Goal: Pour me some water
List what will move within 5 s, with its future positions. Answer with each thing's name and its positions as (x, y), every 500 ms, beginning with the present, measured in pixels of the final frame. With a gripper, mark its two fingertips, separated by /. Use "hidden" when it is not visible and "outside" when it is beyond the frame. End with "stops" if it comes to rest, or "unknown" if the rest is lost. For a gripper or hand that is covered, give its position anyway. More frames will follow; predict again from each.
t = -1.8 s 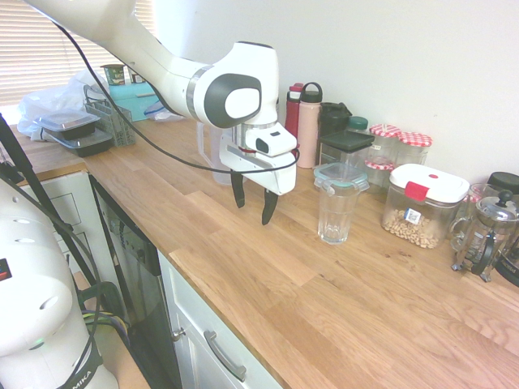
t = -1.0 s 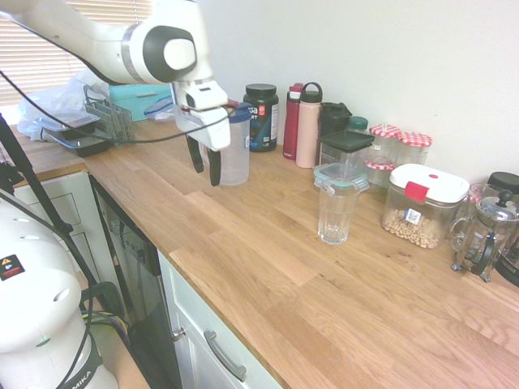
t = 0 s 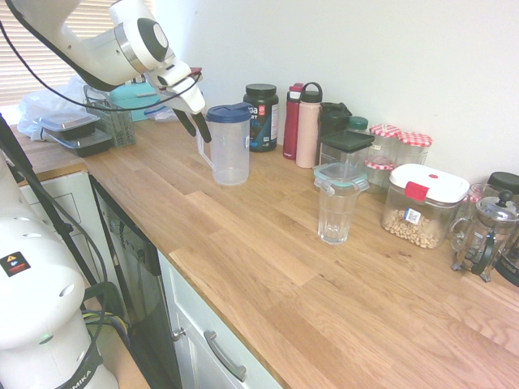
clear pitcher with blue lid: (228, 144) (230, 143) (232, 141) (233, 142) (230, 148) (227, 153) (236, 167) (269, 193) (326, 220) (330, 209) (330, 202)
gripper: (211, 138)/(197, 133) (218, 138)/(206, 133) (217, 137)/(210, 134) (217, 136)/(215, 135) (210, 128)/(209, 128) (202, 128)/(200, 128) (213, 161)/(211, 160) (248, 194)/(244, 193) (311, 204)/(307, 203) (323, 166)/(319, 165) (324, 159)/(320, 158)

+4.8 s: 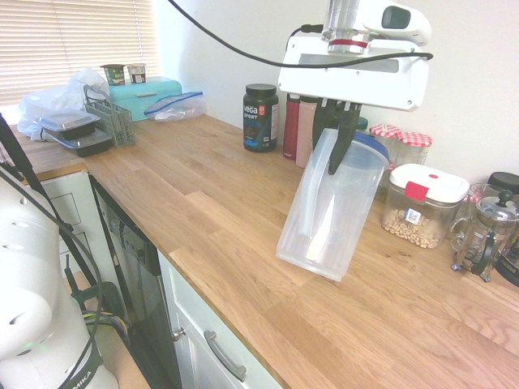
clear pitcher with blue lid: (332, 203) (327, 201) (321, 199) (320, 201) (326, 203) (347, 198) (354, 218) (363, 208) (319, 187) (263, 158) (250, 154)
gripper: (328, 166)/(324, 165) (319, 156)/(316, 155) (319, 154)/(316, 153) (320, 165)/(316, 164) (324, 163)/(321, 162) (342, 160)/(338, 159) (327, 195)/(324, 193) (327, 207)/(325, 205) (289, 175)/(287, 173) (224, 150)/(223, 149) (203, 137)/(202, 136)

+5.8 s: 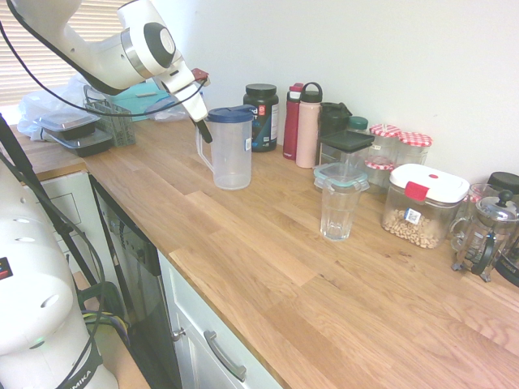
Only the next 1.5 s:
gripper: (208, 137)/(208, 136) (213, 138)/(213, 137) (213, 140)/(211, 137) (190, 156)/(183, 151)

